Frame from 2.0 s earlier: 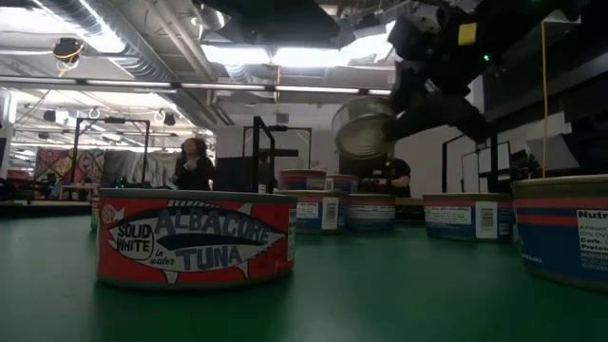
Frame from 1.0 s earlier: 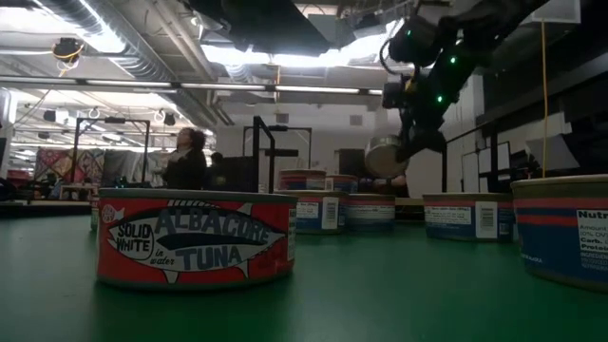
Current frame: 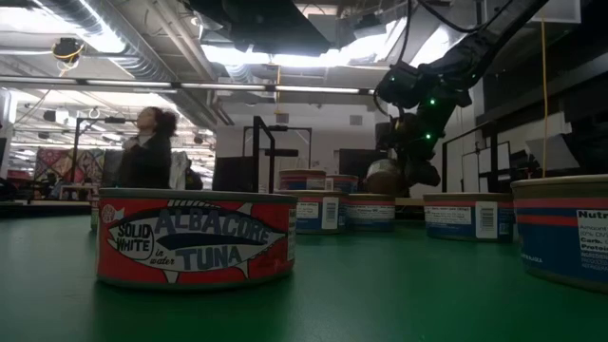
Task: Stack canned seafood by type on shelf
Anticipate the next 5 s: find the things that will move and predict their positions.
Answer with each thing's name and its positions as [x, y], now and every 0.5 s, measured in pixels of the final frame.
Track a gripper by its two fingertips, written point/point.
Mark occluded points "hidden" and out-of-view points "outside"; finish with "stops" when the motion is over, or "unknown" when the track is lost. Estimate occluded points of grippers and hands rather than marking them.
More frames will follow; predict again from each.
robot's left gripper: [322, 53]/[328, 49] [322, 54]/[328, 49] [322, 54]/[328, 49] [322, 53]/[328, 49] [330, 56]/[334, 48] [324, 135]/[325, 137] [317, 176]/[316, 185] [315, 187]/[314, 198] [309, 199]/[306, 212] [310, 201]/[310, 204] [330, 187]/[330, 187]
robot's right gripper: [398, 191]/[395, 180] [398, 192]/[395, 180] [401, 192]/[396, 177] [405, 191]/[400, 174] [434, 191]/[428, 174] [406, 166]/[392, 157] [426, 134]/[387, 131] [430, 120]/[387, 118] [432, 119]/[388, 118] [413, 130]/[380, 122] [386, 117]/[359, 106]

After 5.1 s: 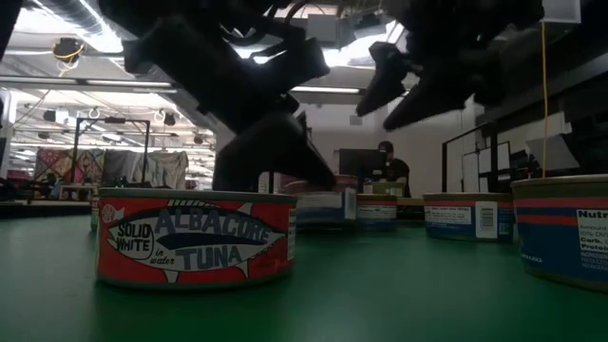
blue and pink can: [320, 203] [321, 201] [328, 199] [328, 199] [327, 199] [326, 199] [329, 197] [334, 194] [336, 191] [341, 183] [346, 138]
robot's left gripper: [334, 182]/[334, 182] [337, 178]/[337, 179] [344, 170]/[344, 170] [345, 170]/[345, 170] [345, 170]/[345, 170] [345, 170]/[345, 170] [346, 156]/[346, 156] [352, 153]/[352, 153] [353, 151]/[353, 151] [336, 128]/[344, 123] [288, 81]/[293, 75]
robot's right gripper: [381, 129]/[356, 116] [379, 167]/[356, 143] [367, 183]/[350, 152] [369, 188]/[350, 158] [368, 203]/[350, 171] [361, 203]/[347, 170] [362, 203]/[347, 170] [354, 202]/[338, 170] [352, 199]/[340, 179] [353, 194]/[341, 173] [358, 140]/[349, 121]

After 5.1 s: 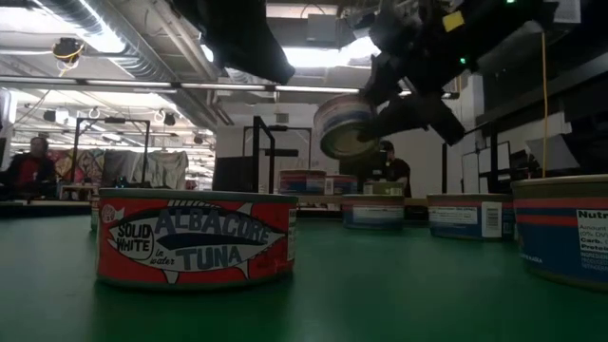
blue and pink can: [347, 127] [348, 135] [343, 144] [341, 157] [340, 159] [340, 160] [341, 161] stops
robot's right gripper: [358, 135]/[350, 117] [352, 142]/[350, 128] [346, 153]/[345, 140] [343, 165]/[342, 152] [341, 167]/[340, 154] [345, 173]/[344, 153] [347, 176]/[344, 156] [352, 175]/[346, 158] [354, 175]/[347, 158] [352, 167]/[345, 151] [365, 172]/[354, 158]

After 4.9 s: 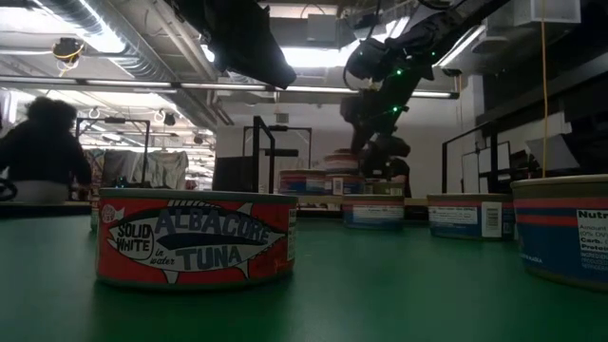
blue and pink can: [374, 212] [374, 212] [374, 212] [374, 212] [374, 212] [373, 212] [360, 208] [353, 210] [365, 193] [376, 177] [371, 172]
robot's left gripper: [288, 86]/[294, 81] [289, 86]/[294, 80] [335, 100]/[340, 100] [357, 161]/[361, 169] [360, 198]/[360, 210] [360, 202]/[358, 209] [359, 204]/[358, 204] [359, 197]/[359, 197] [377, 171]/[377, 172] [391, 148]/[391, 148] [380, 150]/[380, 150]
robot's right gripper: [362, 171]/[353, 156] [376, 163]/[364, 149] [418, 133]/[401, 134] [429, 155]/[412, 157] [435, 177]/[411, 176] [413, 166]/[391, 166] [408, 164]/[387, 164] [403, 169]/[386, 163] [402, 164]/[382, 152] [402, 155]/[384, 134] [407, 141]/[391, 121]

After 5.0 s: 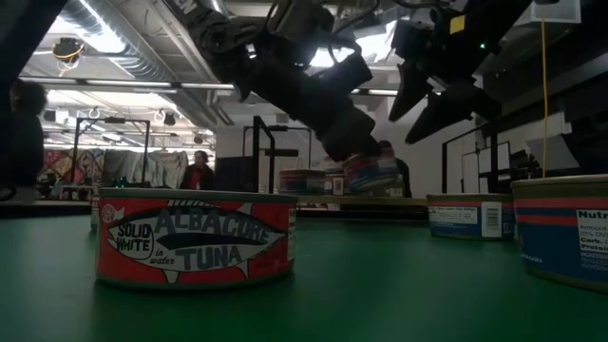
blue and pink can: [371, 172] [349, 180] [341, 183] stops
blue and pink can: [473, 217] [473, 217] [473, 217] [473, 217] [473, 217] [473, 217] [473, 217] [473, 217] [473, 217] [442, 215] [424, 213]
robot's left gripper: [380, 150]/[380, 150] [358, 165]/[358, 165] [353, 169]/[355, 171] [380, 147]/[385, 153] [428, 116]/[432, 120] [448, 83]/[451, 86] [475, 100]/[479, 104] [463, 171]/[462, 181] [451, 191]/[450, 202] [439, 204]/[438, 205] [428, 191]/[428, 191]
robot's right gripper: [407, 141]/[391, 121] [407, 140]/[391, 120] [407, 140]/[391, 120] [422, 147]/[405, 129] [455, 144]/[426, 132] [486, 126]/[450, 117] [486, 67]/[456, 61] [486, 66]/[457, 62] [485, 65]/[456, 61] [487, 64]/[457, 61] [481, 102]/[451, 89]

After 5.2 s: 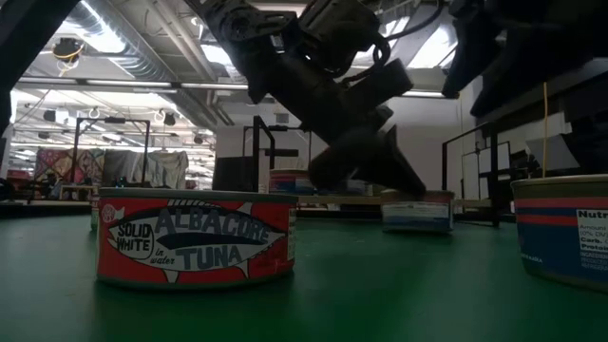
blue and pink can: [417, 212] [412, 203] [406, 193] [401, 184] [402, 185] [403, 185] stops
robot's left gripper: [422, 190]/[422, 191] [416, 158]/[416, 158] [411, 143]/[411, 143] [411, 143]/[411, 143] [412, 142]/[412, 142] [413, 141]/[413, 141] [413, 141]/[413, 141] [414, 140]/[414, 140] [414, 140]/[414, 140] [417, 136]/[417, 136] [417, 136]/[417, 136]
robot's right gripper: [475, 115]/[446, 97] [459, 136]/[440, 114] [444, 149]/[428, 124] [441, 151]/[426, 127] [443, 174]/[429, 145] [444, 178]/[429, 149] [436, 172]/[424, 144] [426, 176]/[416, 149] [426, 183]/[413, 156] [425, 192]/[414, 164] [423, 187]/[414, 166]

